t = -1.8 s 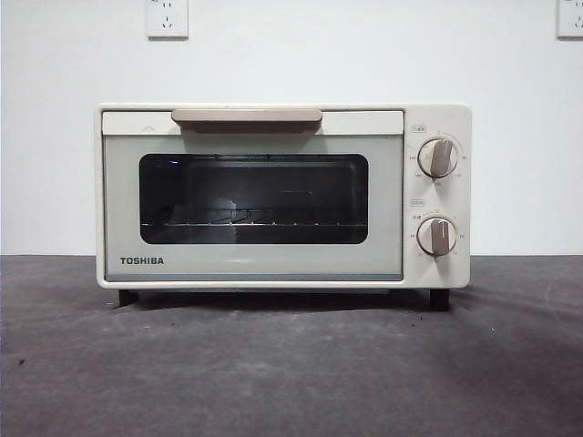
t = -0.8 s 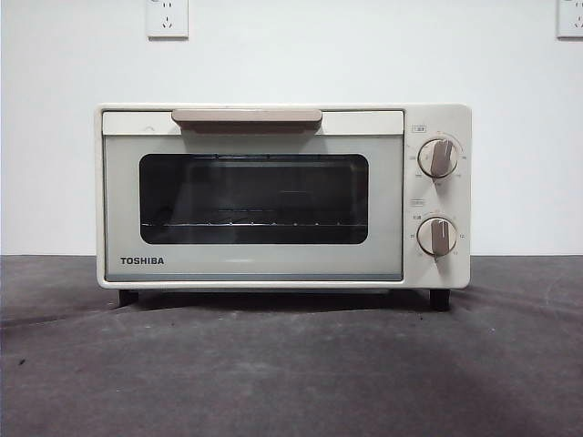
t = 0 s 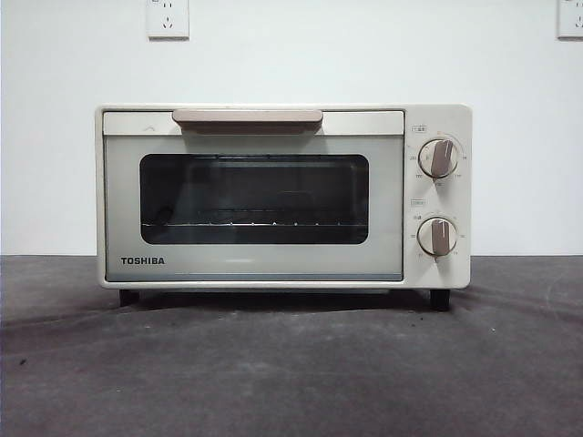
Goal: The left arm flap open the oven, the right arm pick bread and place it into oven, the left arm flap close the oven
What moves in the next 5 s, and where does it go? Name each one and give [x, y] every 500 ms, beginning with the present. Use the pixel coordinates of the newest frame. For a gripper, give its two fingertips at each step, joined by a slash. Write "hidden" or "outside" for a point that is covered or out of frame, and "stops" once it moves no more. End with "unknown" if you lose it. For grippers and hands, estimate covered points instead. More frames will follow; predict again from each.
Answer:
golden bread loaf: hidden hidden hidden hidden hidden hidden hidden hidden [574, 128] [574, 22] [576, 14]
left gripper: outside outside outside outside outside outside outside outside outside [190, 53]/[197, 45] [229, 80]/[236, 73]
right gripper: outside outside outside outside outside outside outside outside [576, 133]/[581, 142] [572, 18]/[581, 31] [575, 7]/[581, 20]

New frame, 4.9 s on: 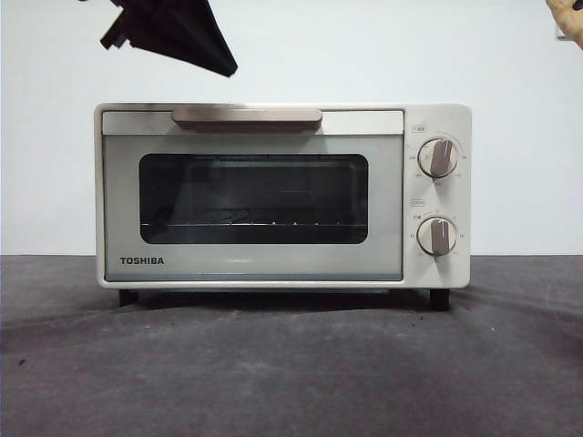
oven door with glass window: [253, 196] [253, 196] [253, 196] [252, 195] [249, 196] [243, 215] [237, 268] [235, 301] stops
golden bread loaf: [576, 14] [576, 14] [576, 13] [577, 12] [580, 6] hidden hidden hidden hidden [398, 61] [309, 123]
left gripper: [229, 75]/[236, 67] [228, 106]/[235, 99] [225, 111]/[231, 105] [220, 113]/[227, 106] [212, 123]/[219, 116] [200, 186]/[209, 178] [186, 256]/[197, 248] [158, 240]/[170, 231] outside outside outside
right gripper: [575, 7]/[581, 20] [575, 7]/[581, 20] [575, 8]/[581, 20] [577, 10]/[581, 21] outside outside outside outside outside [384, 15]/[428, 51] [308, 88]/[339, 119]

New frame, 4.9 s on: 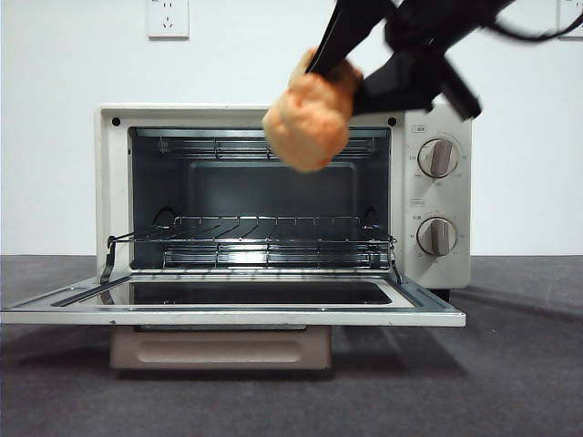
oven door with glass window: [235, 305] [235, 305] [235, 305] [235, 305] [235, 305] [235, 305] [235, 305] [235, 304] [237, 288] [243, 235] [252, 196]
golden bread loaf: [312, 111] [302, 170] [302, 182] [302, 184] [312, 204] [313, 208] [313, 208] [314, 208] [316, 205] [317, 198] [315, 197]
left gripper: outside outside outside outside outside outside [19, 209]/[33, 199] outside [14, 343]/[23, 335] [64, 252]/[72, 246] [113, 122]/[117, 117]
right gripper: [310, 74]/[342, 106] [301, 144]/[328, 166] [301, 161]/[328, 178] [286, 169]/[333, 195] [257, 140]/[318, 189] [379, 19]/[402, 75] outside outside outside outside outside

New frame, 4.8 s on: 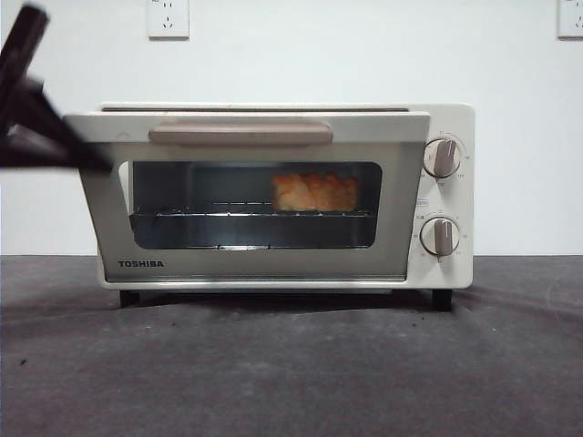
left gripper: [106, 171]/[111, 166] [121, 64]/[125, 60] outside outside outside outside outside outside outside outside outside

